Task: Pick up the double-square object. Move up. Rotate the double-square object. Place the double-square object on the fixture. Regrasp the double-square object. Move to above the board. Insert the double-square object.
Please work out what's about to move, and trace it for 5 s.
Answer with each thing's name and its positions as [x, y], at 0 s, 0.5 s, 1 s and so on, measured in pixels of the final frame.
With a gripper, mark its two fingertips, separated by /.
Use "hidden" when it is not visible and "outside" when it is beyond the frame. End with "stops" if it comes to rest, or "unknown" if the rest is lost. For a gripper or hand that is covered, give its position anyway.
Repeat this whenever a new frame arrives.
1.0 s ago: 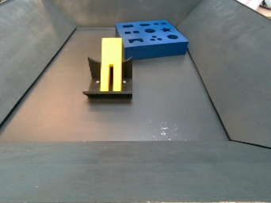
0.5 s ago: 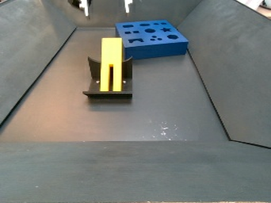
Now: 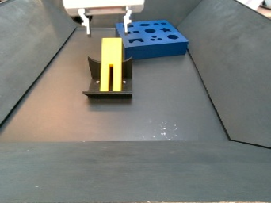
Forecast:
yellow double-square peg: [111, 64] [112, 62] [114, 54] [117, 35] [117, 18] [121, 7] [137, 3] hidden hidden hidden [135, 1]
gripper: [93, 37]/[125, 35] [101, 50]/[119, 49] [106, 40]/[120, 38] [107, 19]/[122, 17] outside outside outside outside outside outside outside

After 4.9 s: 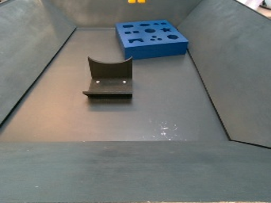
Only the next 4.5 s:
yellow double-square peg: [136, 1] [132, 3] [134, 6] [134, 7] [133, 8] [133, 10] [132, 13] [134, 13] [135, 16] [135, 19]
gripper: outside outside outside outside outside outside outside outside [130, 3]/[141, 2] [130, 14]/[140, 13]

